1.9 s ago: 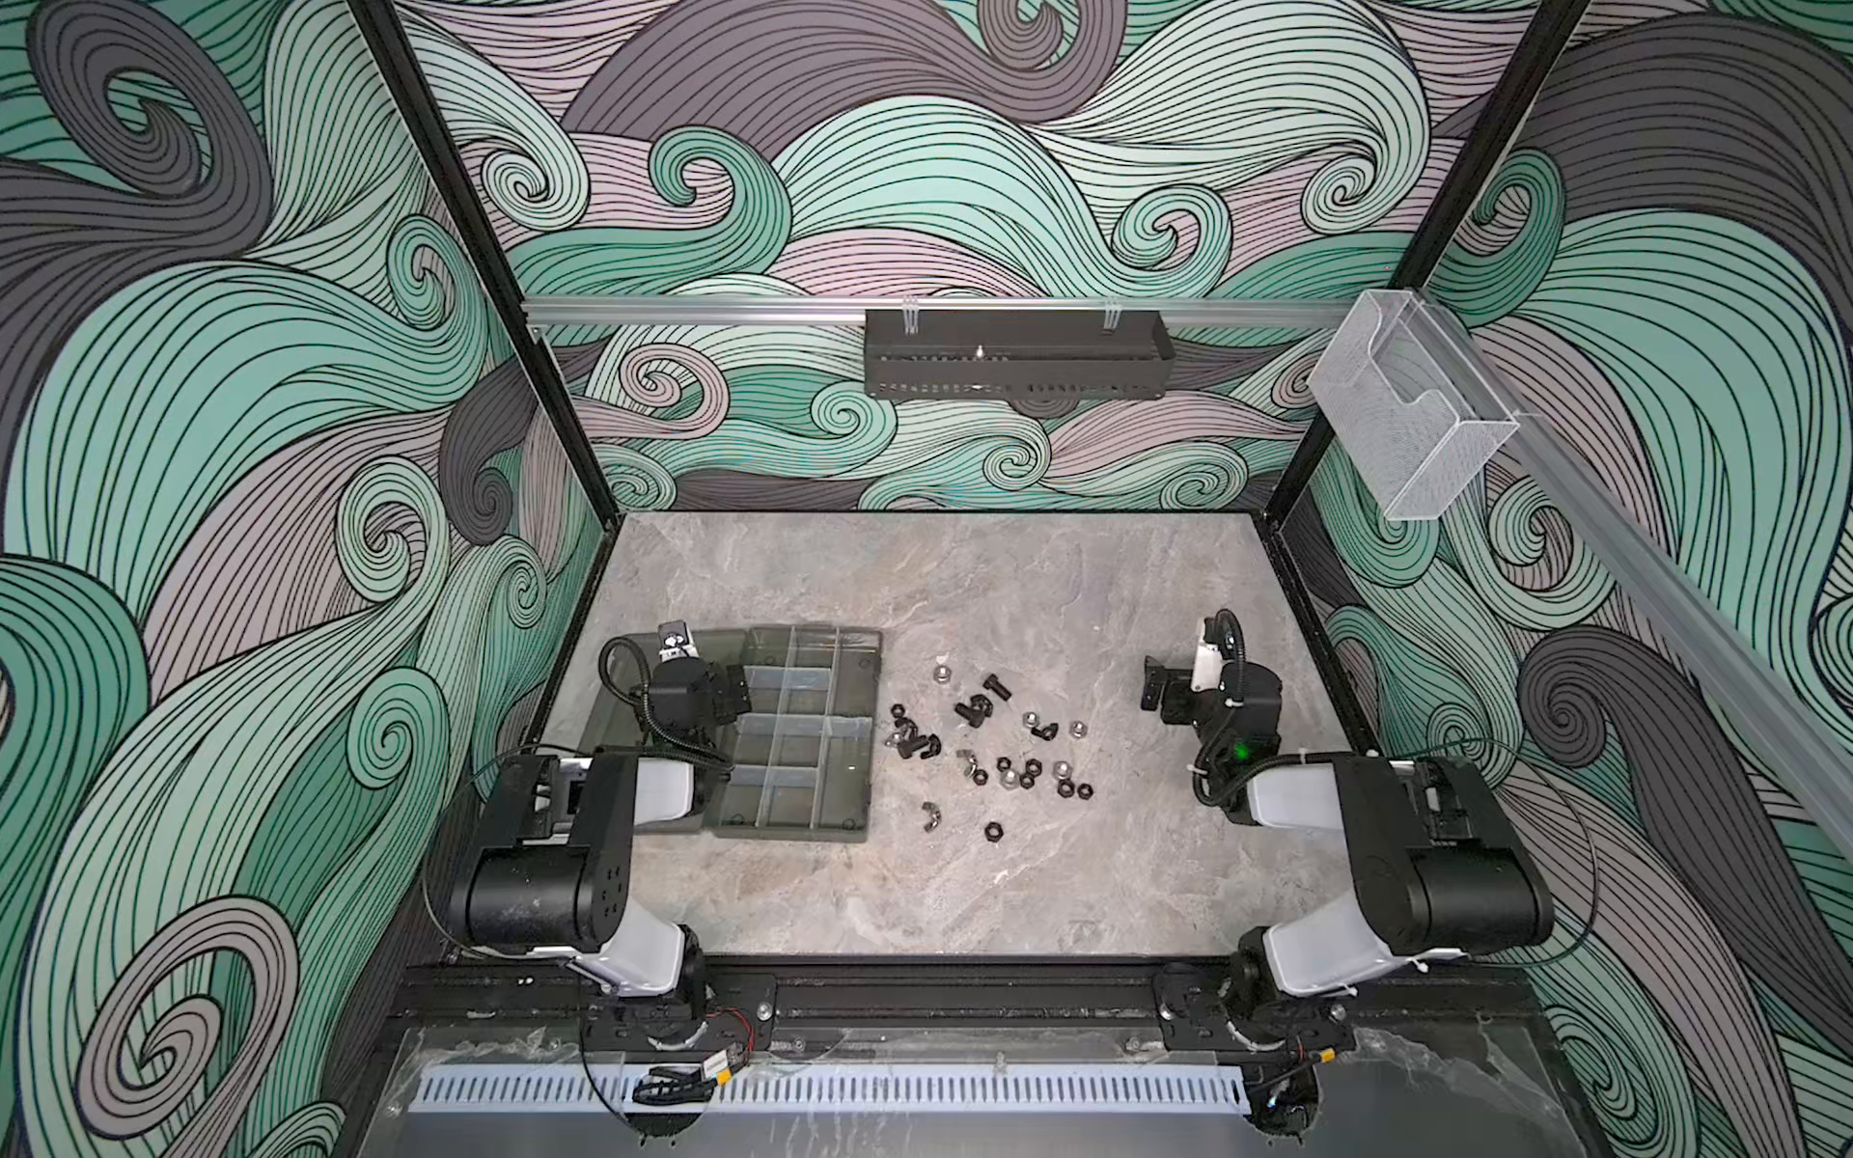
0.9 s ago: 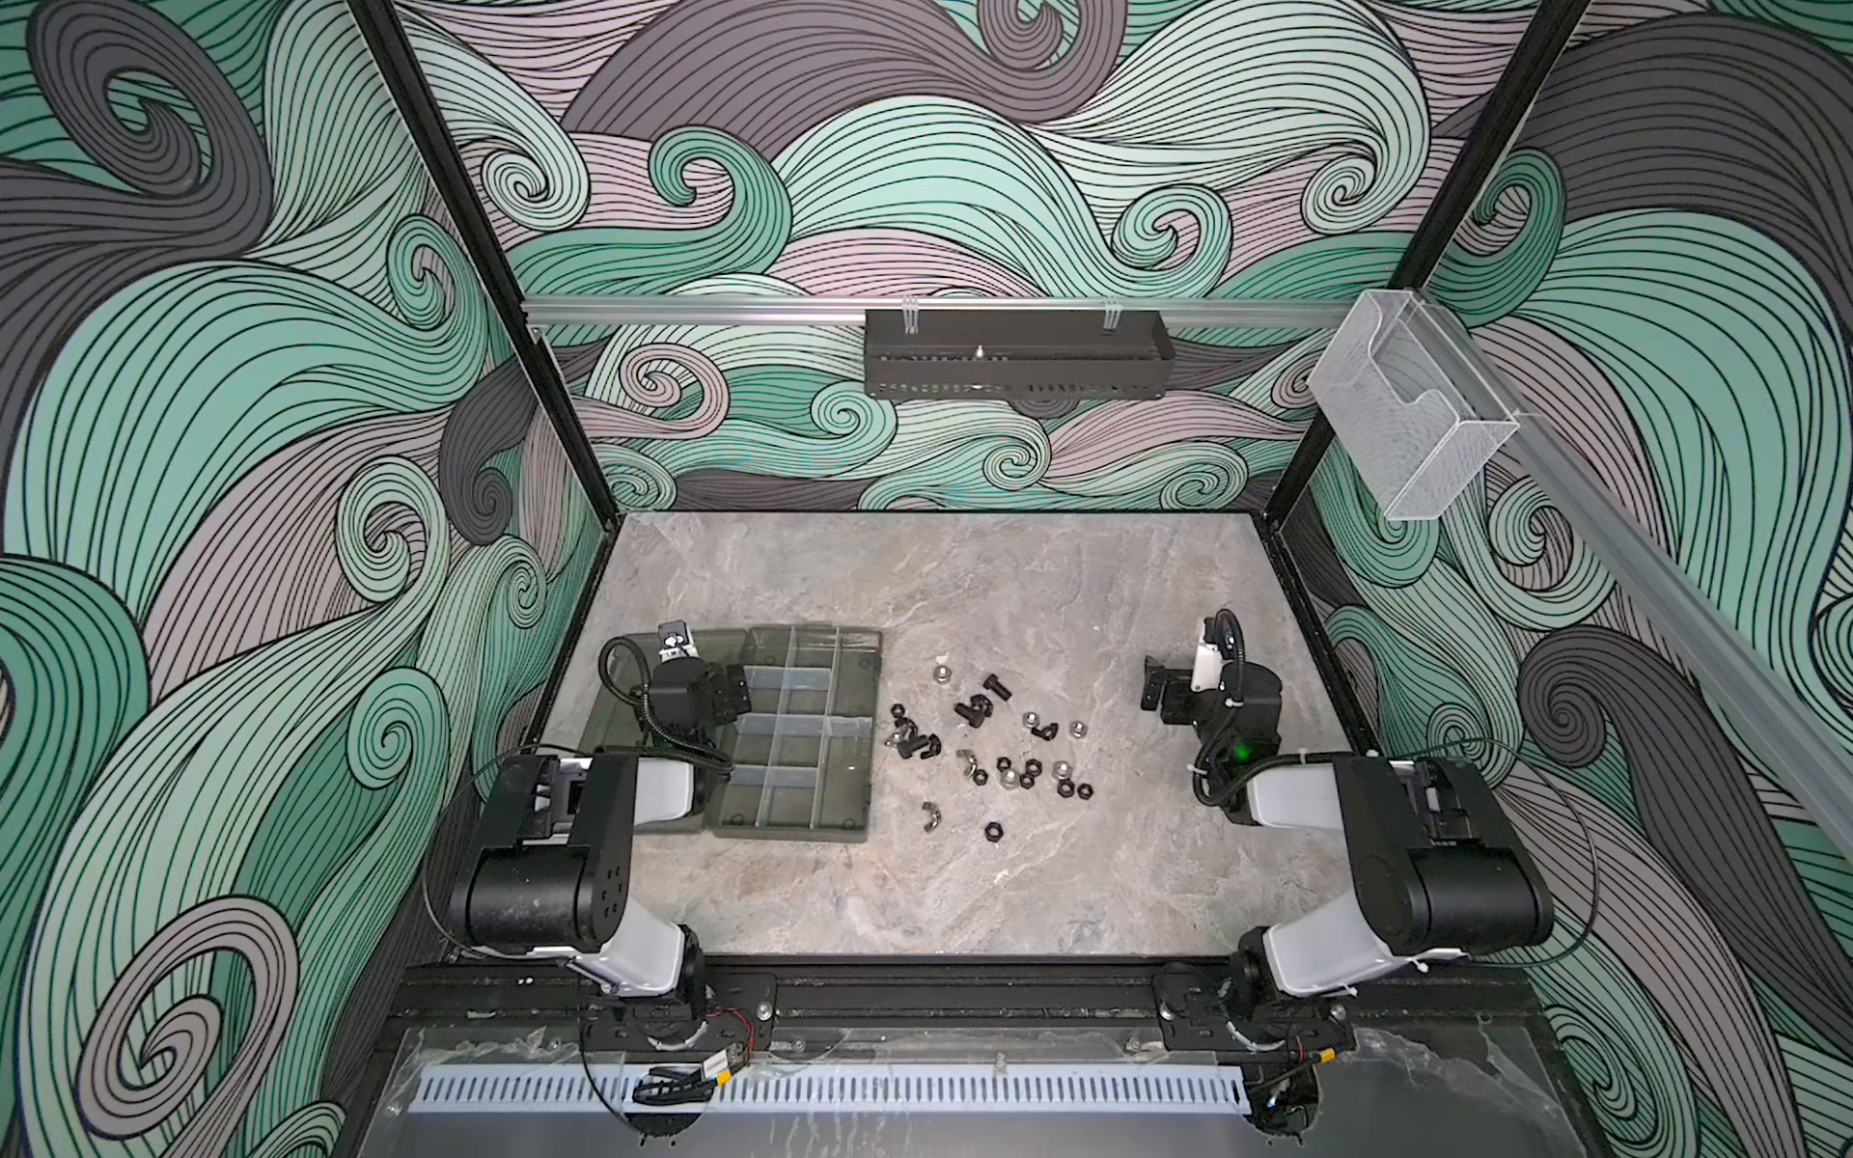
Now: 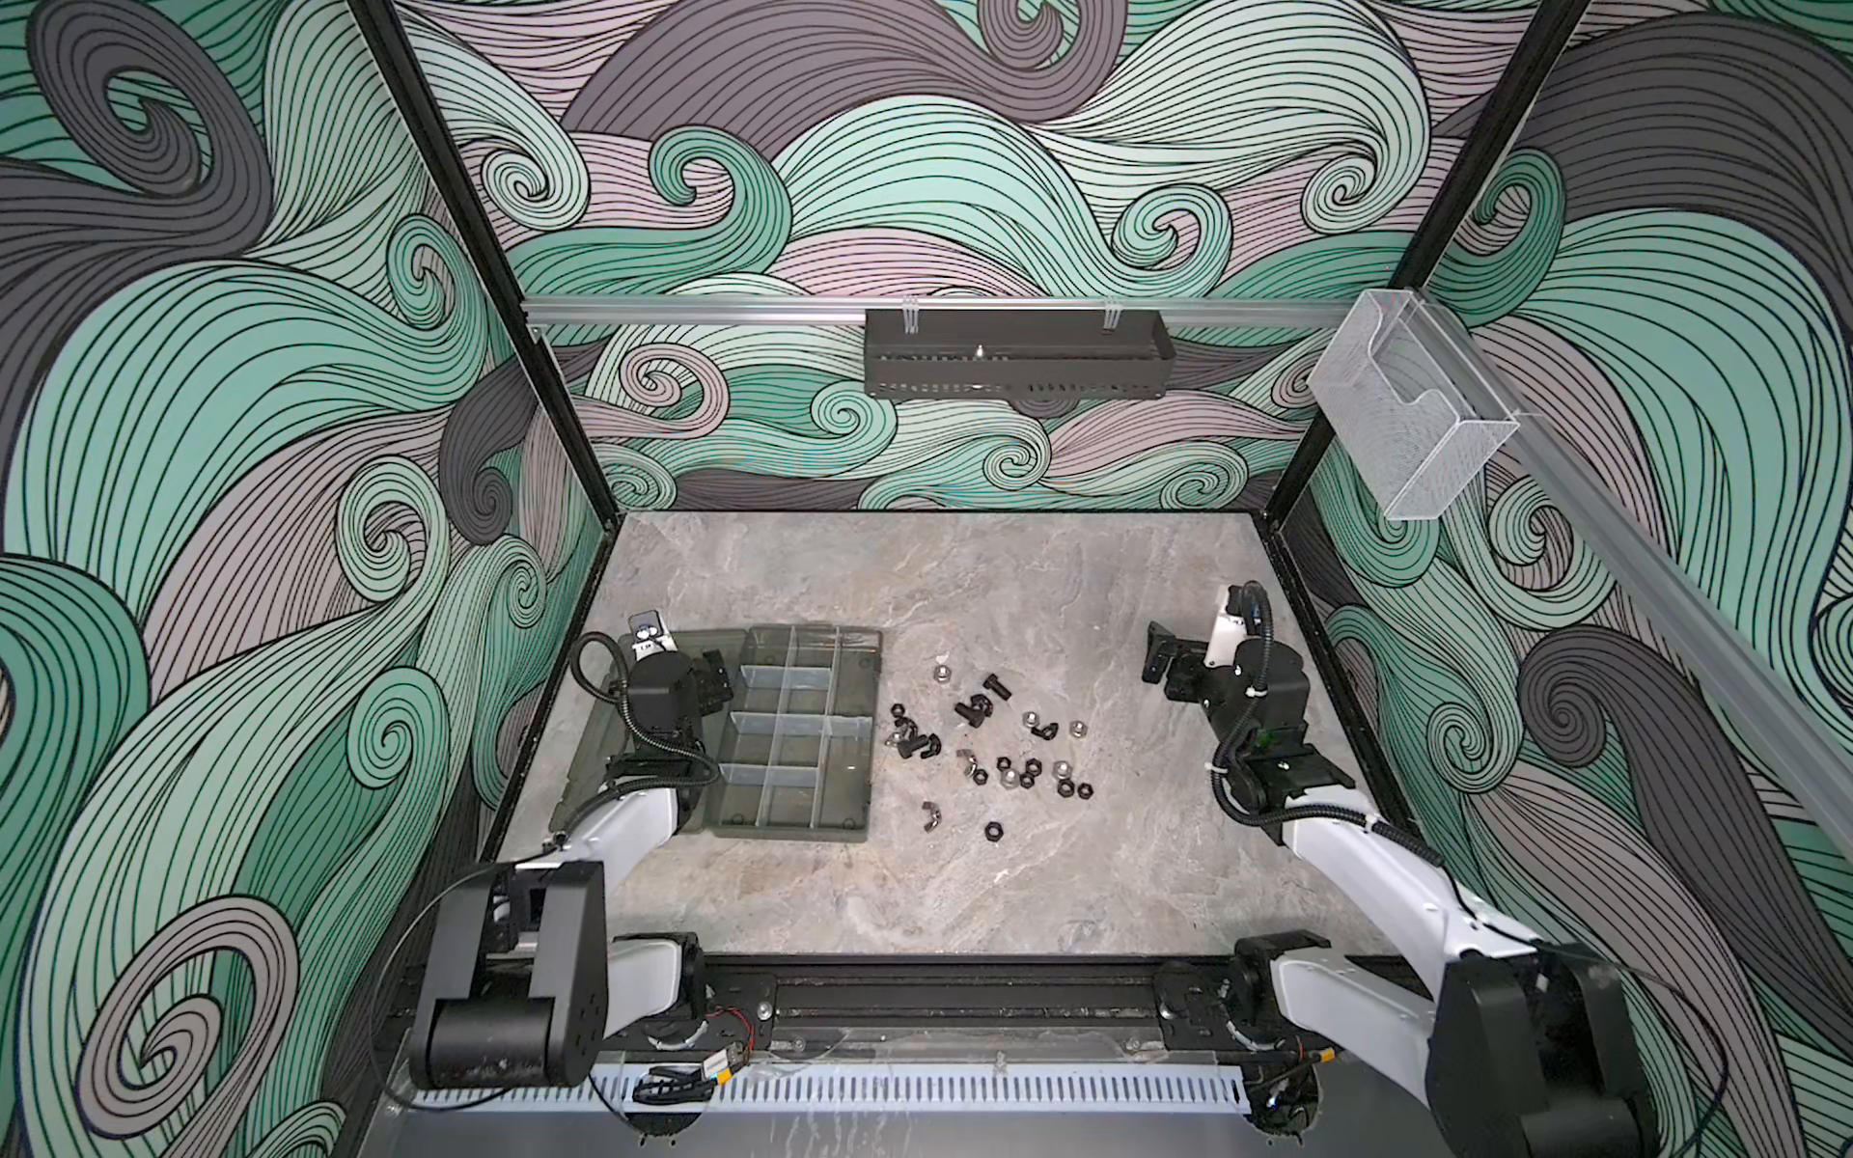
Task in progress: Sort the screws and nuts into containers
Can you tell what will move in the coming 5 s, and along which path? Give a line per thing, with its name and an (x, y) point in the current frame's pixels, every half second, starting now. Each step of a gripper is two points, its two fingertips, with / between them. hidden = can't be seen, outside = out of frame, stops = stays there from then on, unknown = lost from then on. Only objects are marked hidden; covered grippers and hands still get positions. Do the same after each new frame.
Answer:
robot's left gripper: (642, 671)/(704, 652) (848, 654)/(882, 663) (895, 740)/(919, 756) (896, 735)/(916, 749) (900, 736)/(919, 750) (905, 746)/(920, 757) (911, 744)/(923, 752) (900, 704)/(914, 711) (828, 737)/(843, 742) (831, 755)/(845, 759) (834, 759)/(849, 764)
robot's right gripper: (1148, 627)/(1222, 634) (1001, 744)/(1056, 714) (981, 767)/(1024, 726) (980, 766)/(1022, 722) (979, 766)/(1021, 723) (978, 767)/(1020, 724) (978, 767)/(1020, 723) (977, 769)/(1017, 725) (953, 795)/(986, 743) stops

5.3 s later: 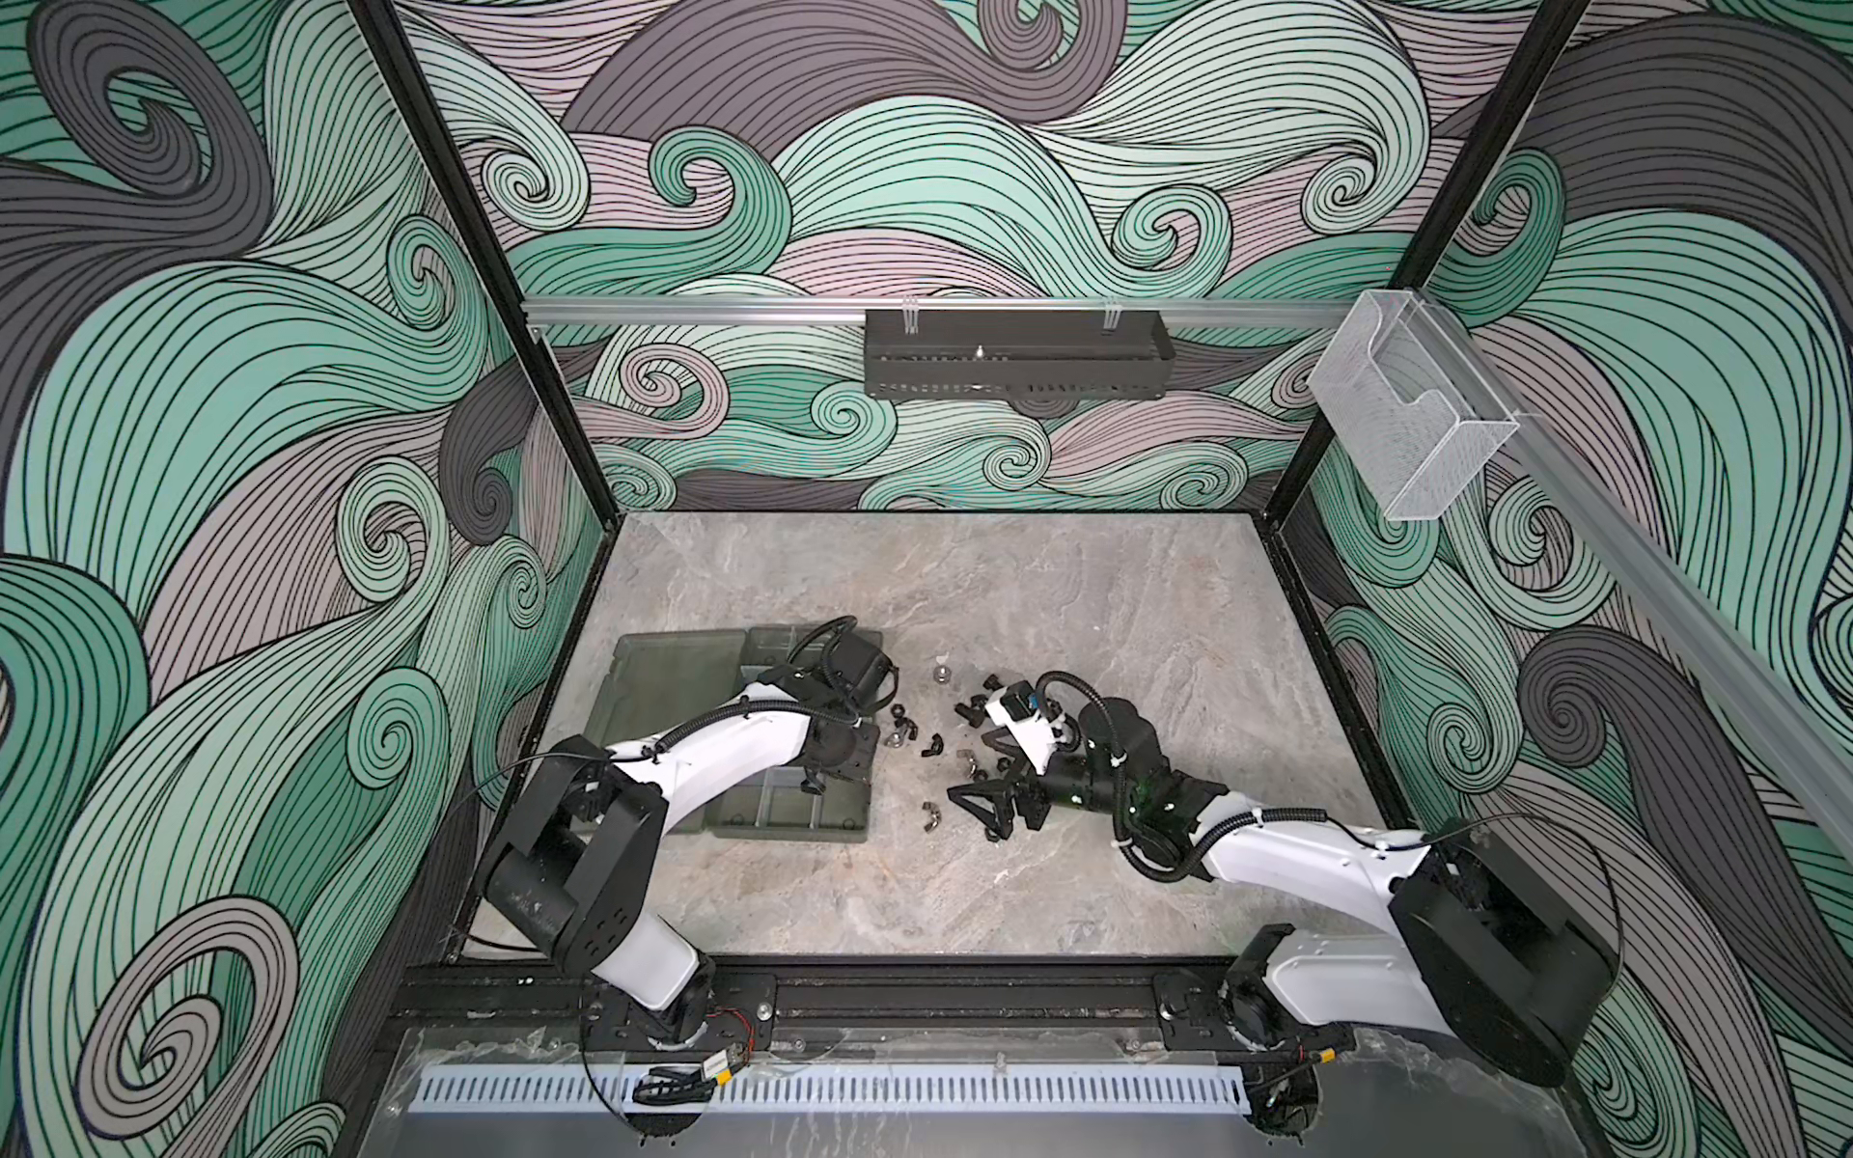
robot's left gripper: (831, 754)/(853, 760) (856, 727)/(883, 735) (943, 710)/(969, 720) (949, 713)/(973, 712) (952, 710)/(973, 706) (950, 717)/(969, 713) (952, 713)/(974, 710) (936, 738)/(959, 741) (953, 735)/(976, 741) stops
robot's right gripper: (950, 792)/(983, 741) (960, 770)/(999, 724) (1012, 721)/(1059, 705) stops

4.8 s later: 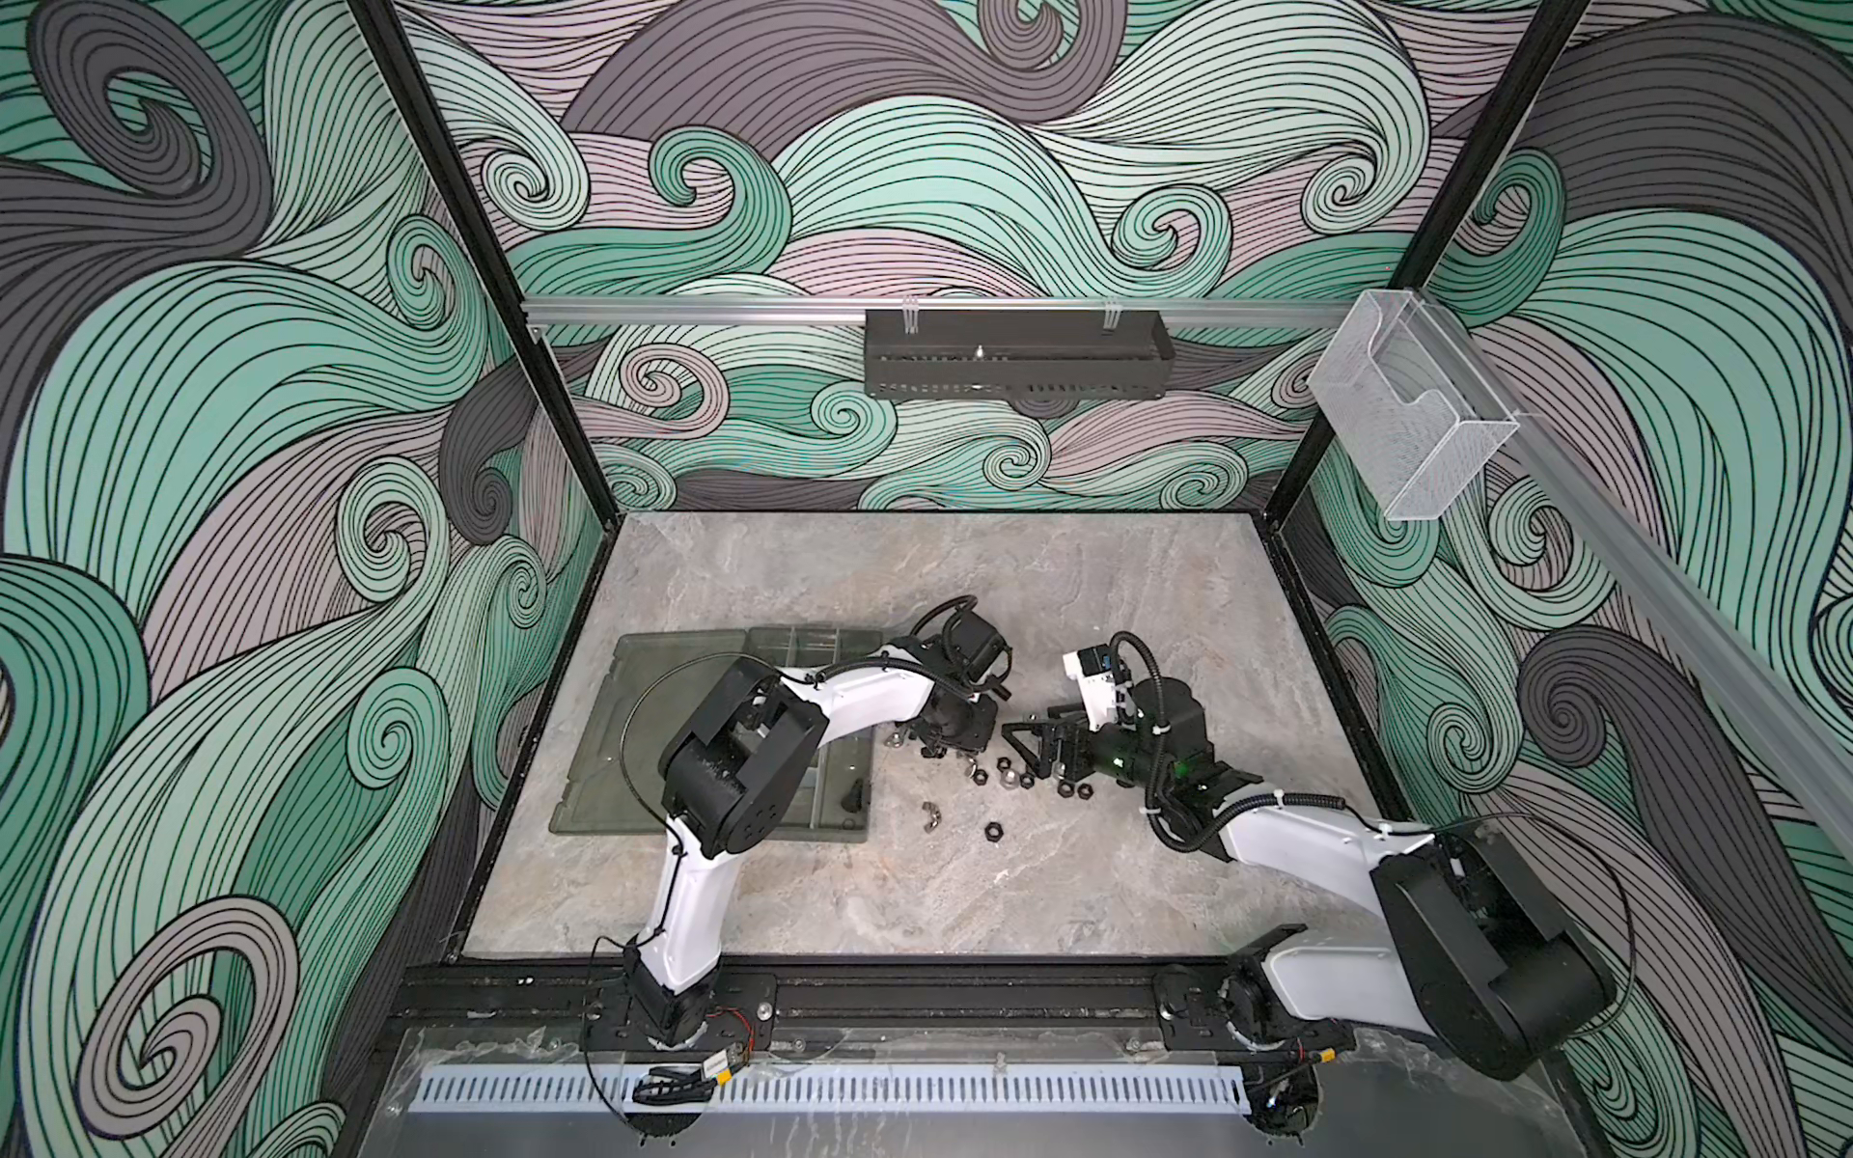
robot's left gripper: (962, 737)/(981, 742) (967, 734)/(972, 735) (925, 694)/(931, 695) (838, 755)/(844, 756) (837, 768)/(846, 770) (844, 741)/(862, 744) (914, 700)/(935, 704) (973, 697)/(992, 698) (994, 690)/(1013, 689) (992, 683)/(1011, 681) (979, 672)/(994, 672)
robot's right gripper: (1004, 728)/(1048, 712) (1003, 730)/(1047, 714) (975, 750)/(1013, 718) (955, 776)/(987, 730) (954, 776)/(986, 730) (953, 773)/(986, 727) (984, 737)/(1026, 705) (1006, 717)/(1050, 697) stops

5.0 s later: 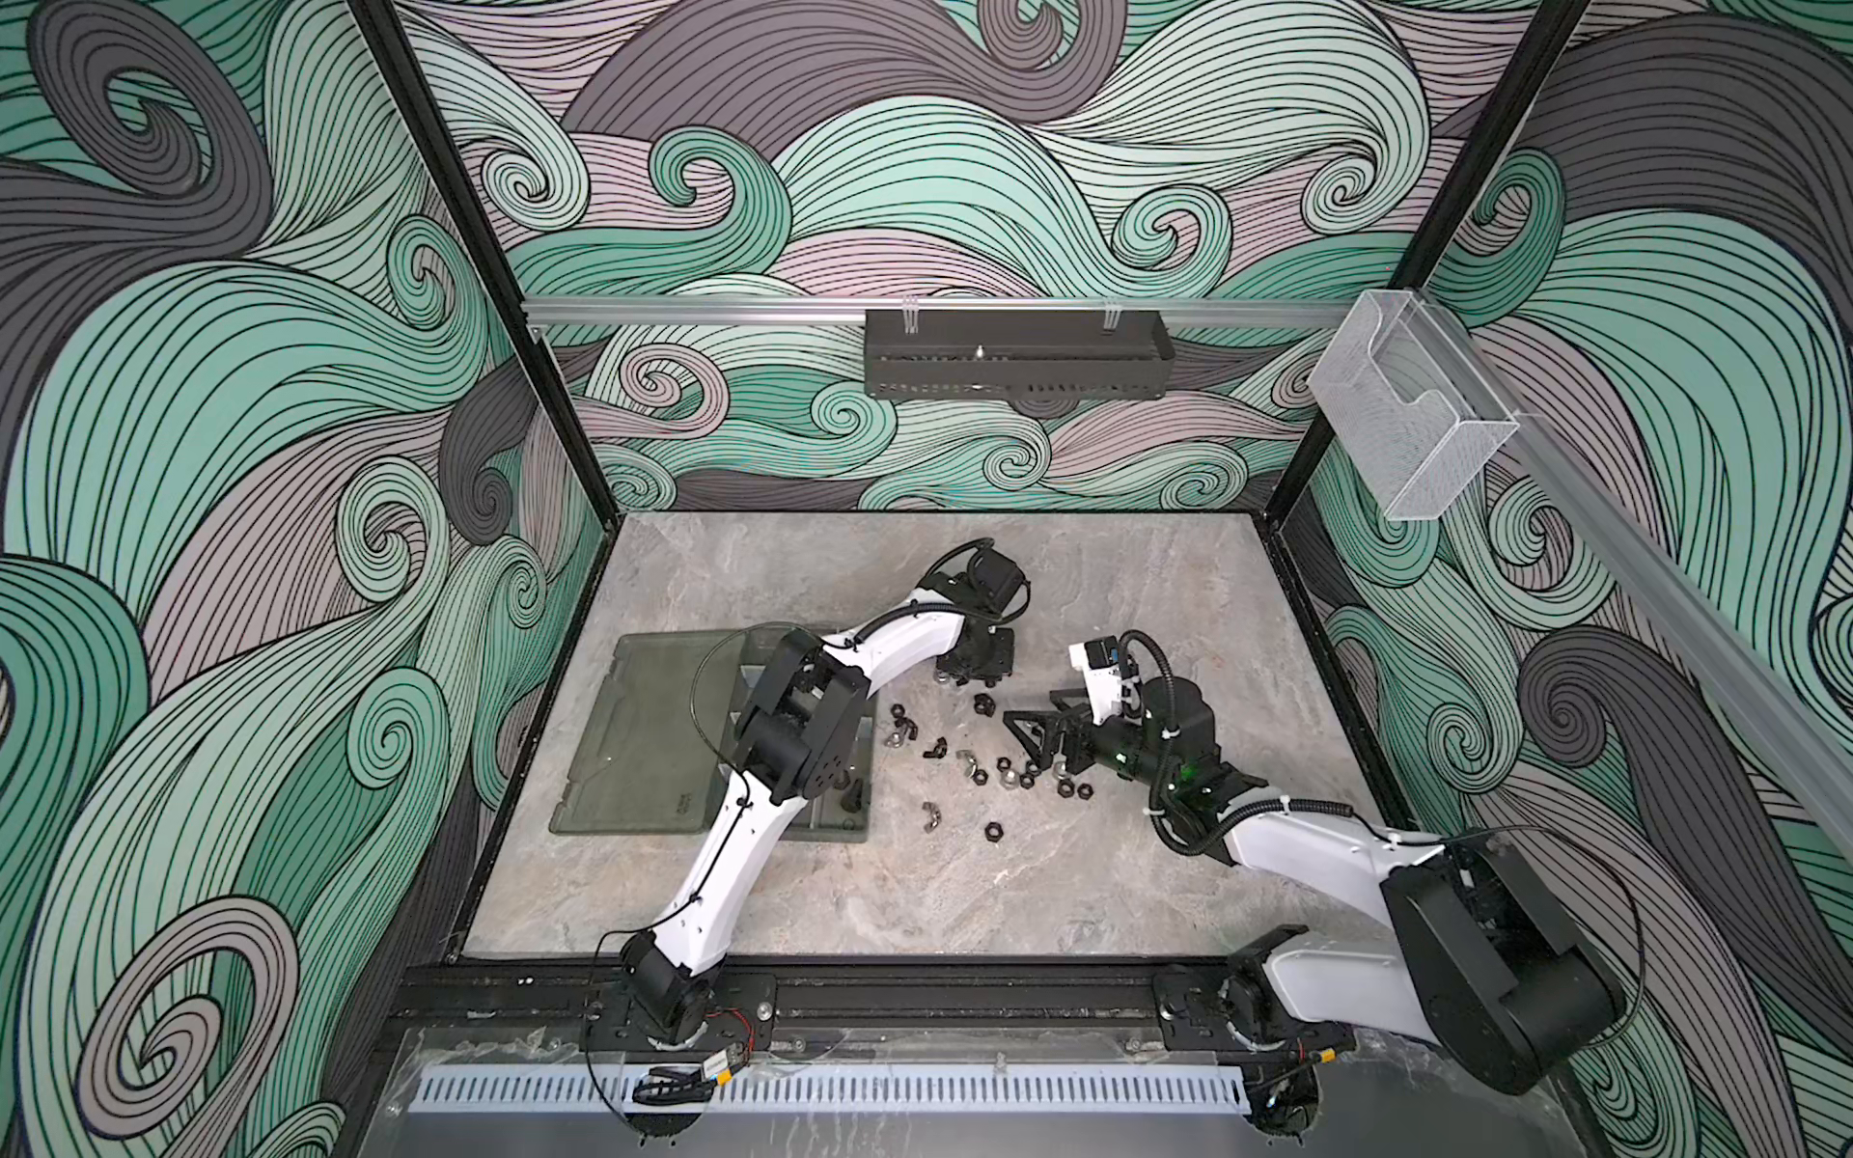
robot's left gripper: (979, 672)/(994, 672) (974, 668)/(989, 670) (972, 667)/(987, 669) (964, 673)/(975, 675) (935, 688)/(940, 689) (872, 721)/(878, 721) (829, 783)/(835, 783) (832, 796)/(838, 797) (826, 777)/(846, 779) (856, 743)/(876, 746) (927, 729)/(945, 733)
robot's right gripper: (1006, 715)/(1050, 696) (1005, 718)/(1049, 699) (1006, 719)/(1049, 699) (1006, 718)/(1049, 698) (1004, 719)/(1048, 700) (968, 743)/(1008, 710) (964, 749)/(1002, 716) (963, 749)/(1002, 717) (963, 749)/(1001, 717) (971, 738)/(1012, 707) (1015, 713)/(1064, 700)

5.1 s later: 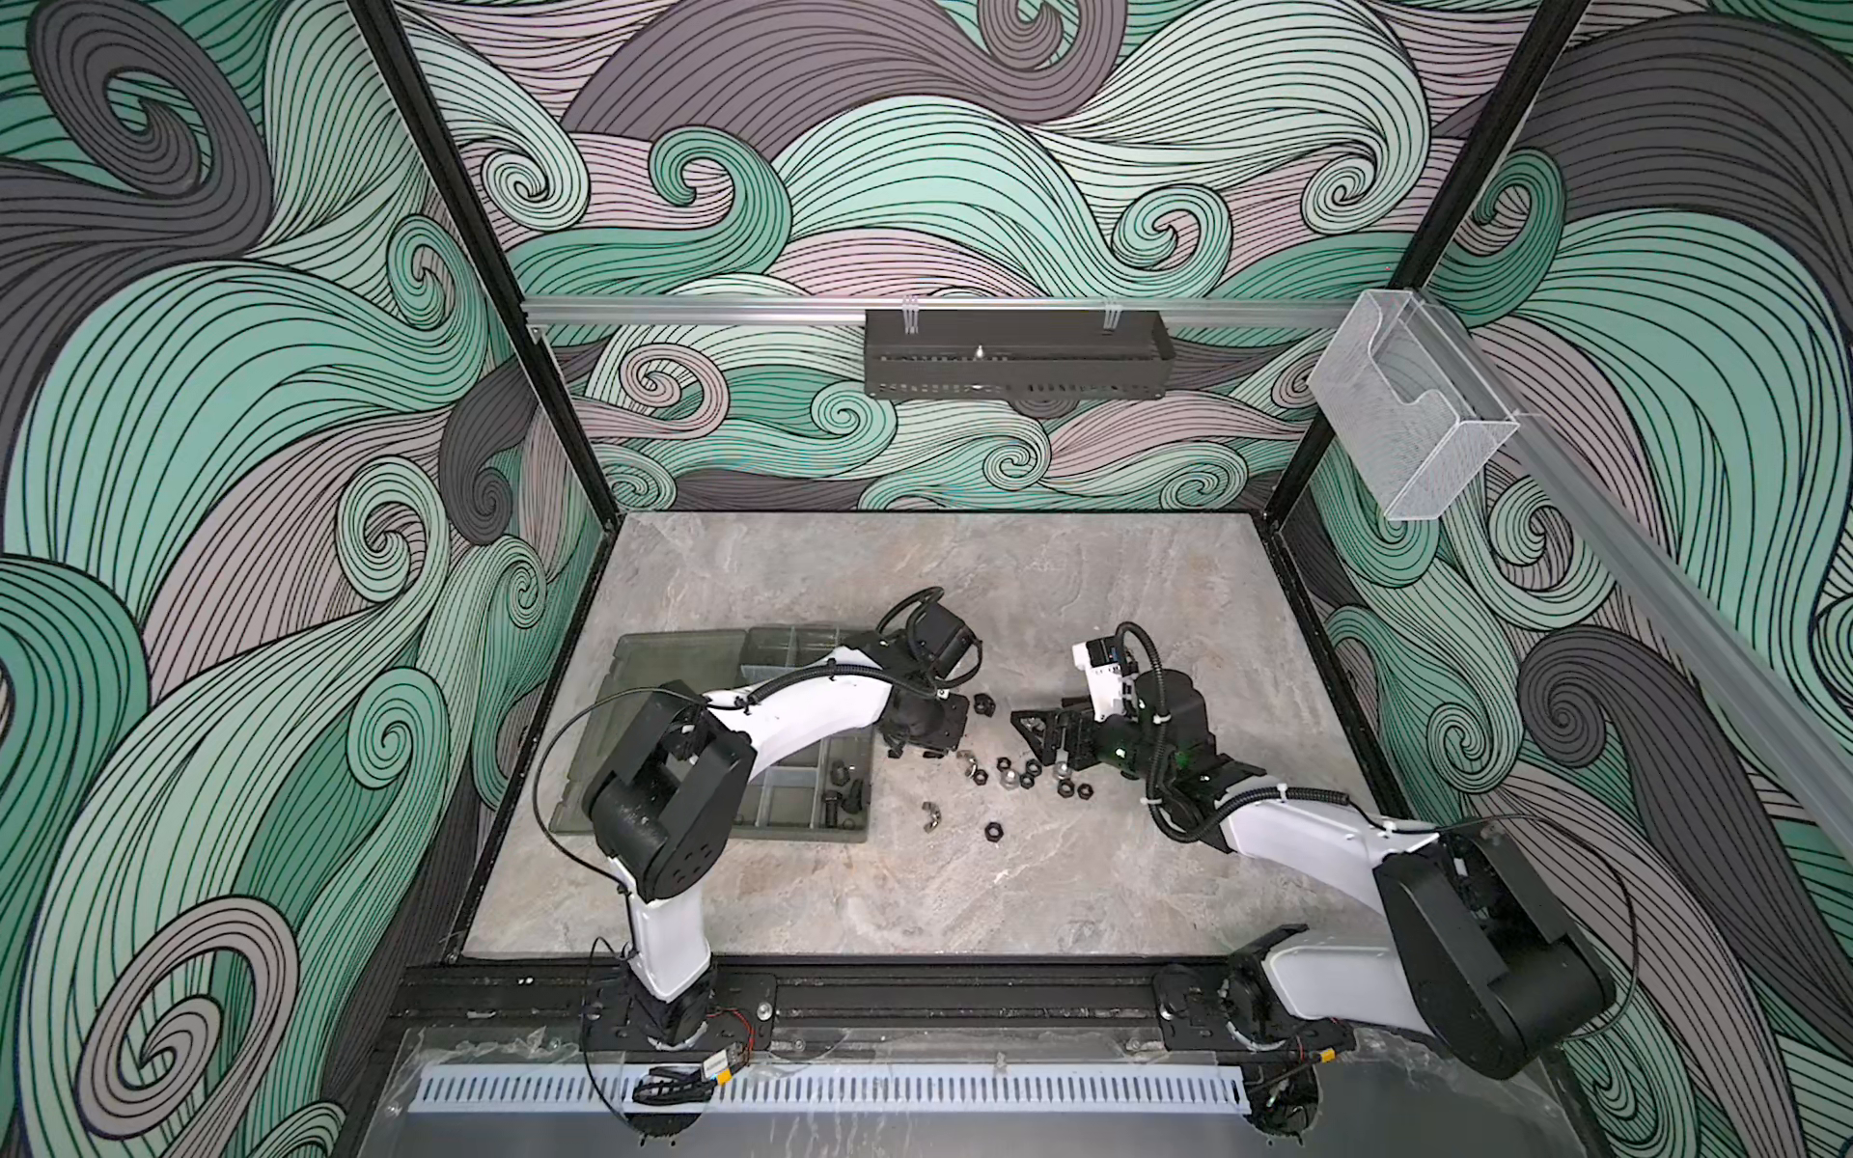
black wing nut: (935, 750) (935, 750) (934, 751) (932, 753) (929, 756) hidden hidden hidden hidden (793, 813) (793, 813)
robot's left gripper: (935, 736)/(953, 741) (946, 745)/(961, 750) (932, 743)/(948, 748) (939, 751)/(950, 755) (937, 756)/(940, 756) (888, 713)/(889, 713) (792, 777)/(795, 777) (792, 795)/(794, 795) (793, 804)/(801, 804) (803, 779)/(814, 779) (904, 733)/(915, 732)
robot's right gripper: (1014, 716)/(1062, 704) (1010, 720)/(1056, 708) (1004, 721)/(1048, 708) (988, 730)/(1028, 712) (985, 732)/(1024, 712) (957, 768)/(989, 729) (935, 806)/(955, 749) stops

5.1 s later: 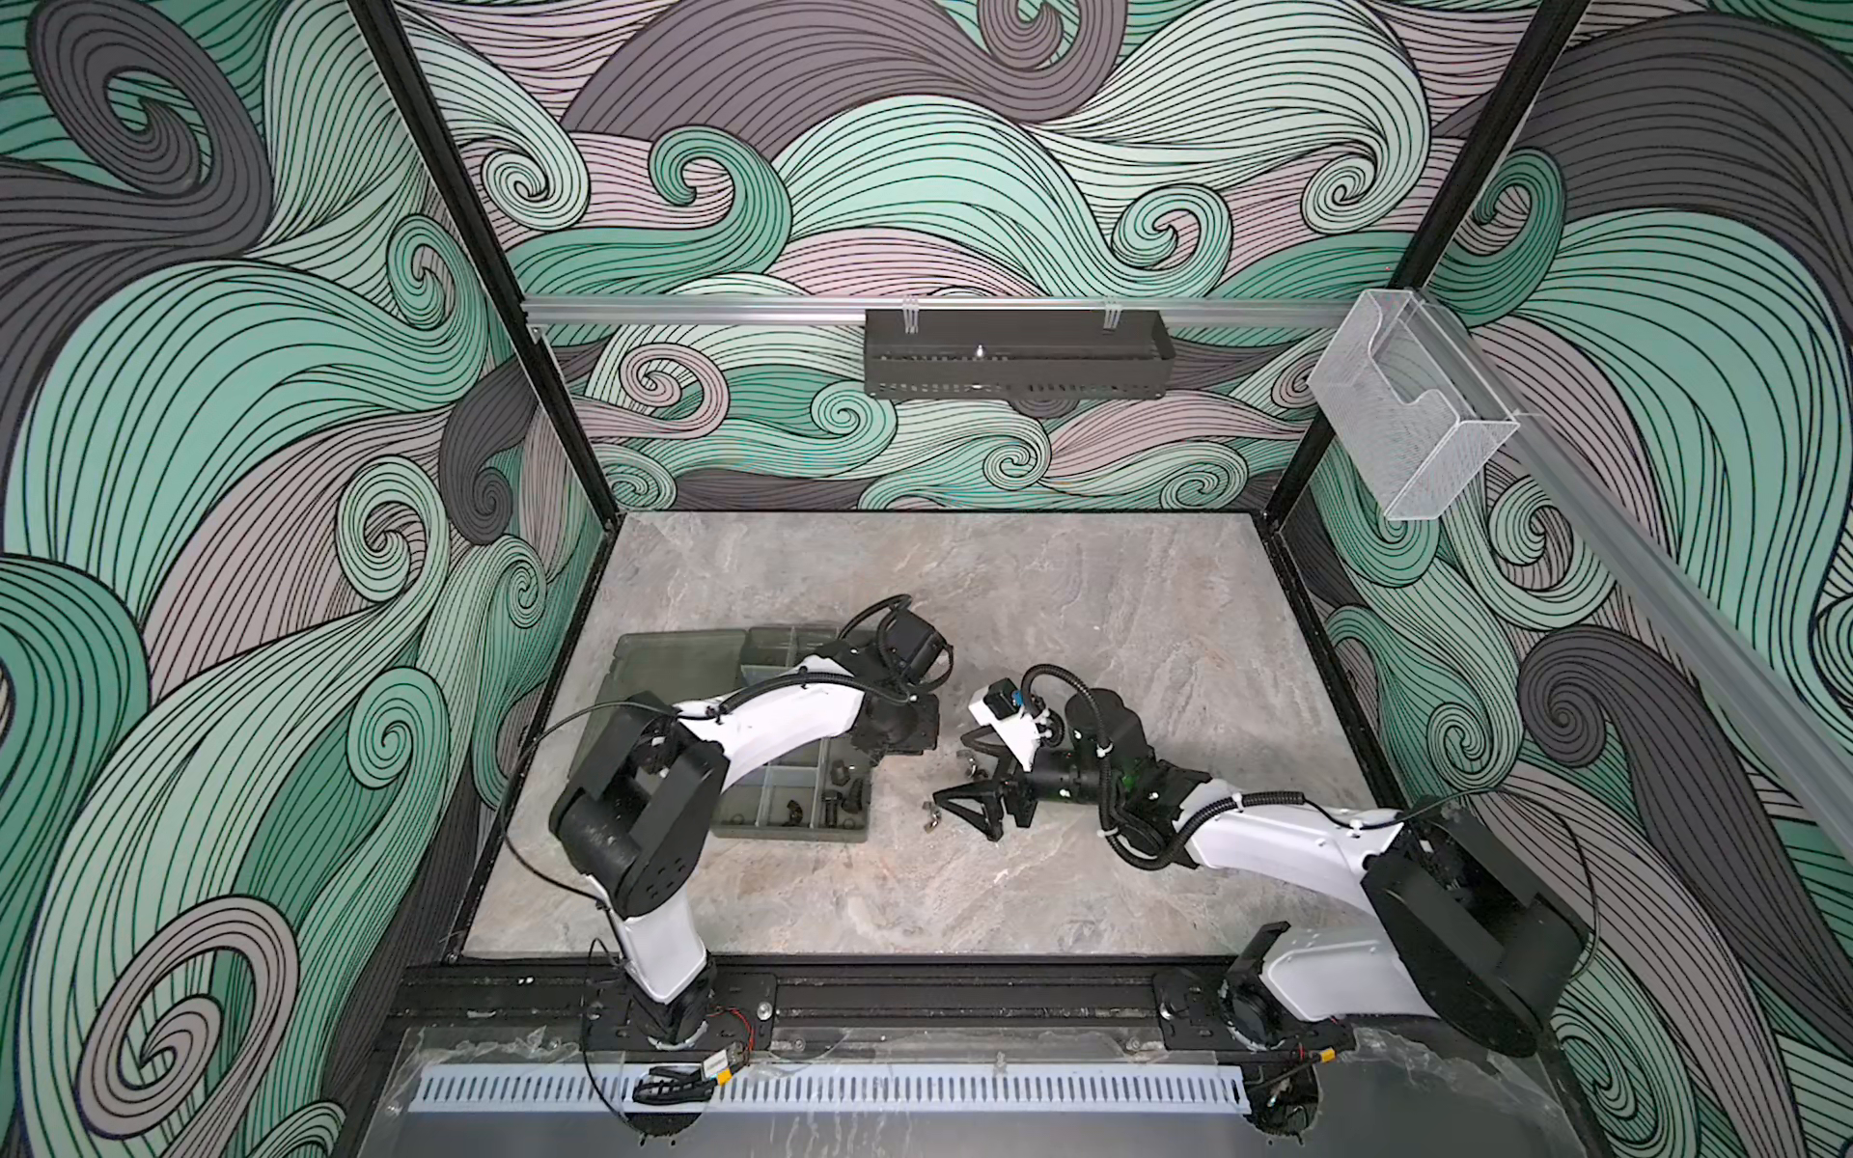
black wing nut: hidden hidden hidden (909, 727) (909, 727) hidden hidden hidden hidden hidden (779, 808)
robot's left gripper: (910, 742)/(920, 742) (916, 738)/(928, 738) (904, 731)/(919, 730) (908, 726)/(922, 725) (916, 723)/(920, 723) (923, 712)/(926, 712) (899, 709)/(901, 709) (806, 770)/(809, 770) (788, 797)/(791, 796) (789, 795)/(799, 795) (815, 775)/(829, 774)

